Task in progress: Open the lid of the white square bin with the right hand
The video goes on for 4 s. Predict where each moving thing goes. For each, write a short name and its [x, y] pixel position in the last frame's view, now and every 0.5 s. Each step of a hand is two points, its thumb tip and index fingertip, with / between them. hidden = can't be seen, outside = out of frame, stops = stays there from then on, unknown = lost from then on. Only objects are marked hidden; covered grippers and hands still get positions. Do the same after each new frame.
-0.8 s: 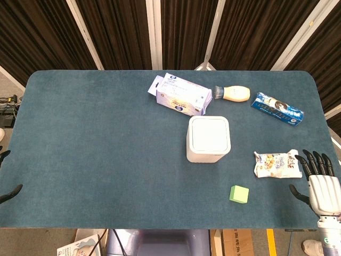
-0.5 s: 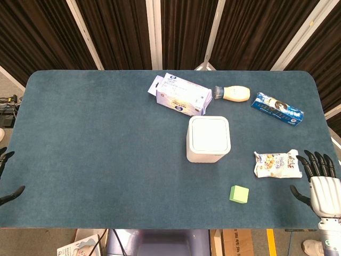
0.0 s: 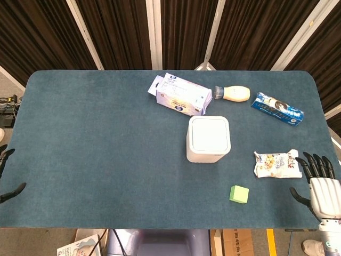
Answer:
left robot hand: [26, 183]/[14, 149] [25, 183]/[13, 149] [20, 181]/[7, 148] [20, 181]/[7, 147] [21, 181]/[8, 147] [21, 181]/[8, 148] [21, 181]/[8, 148] [22, 182]/[9, 148] [24, 185]/[13, 150]
right robot hand: [291, 187]/[296, 158] [283, 184]/[285, 155] [252, 162]/[243, 141] [229, 159]/[217, 141] [220, 158]/[209, 144] [221, 158]/[210, 147] [228, 148]/[218, 126] [271, 169]/[269, 139] [285, 183]/[288, 154]

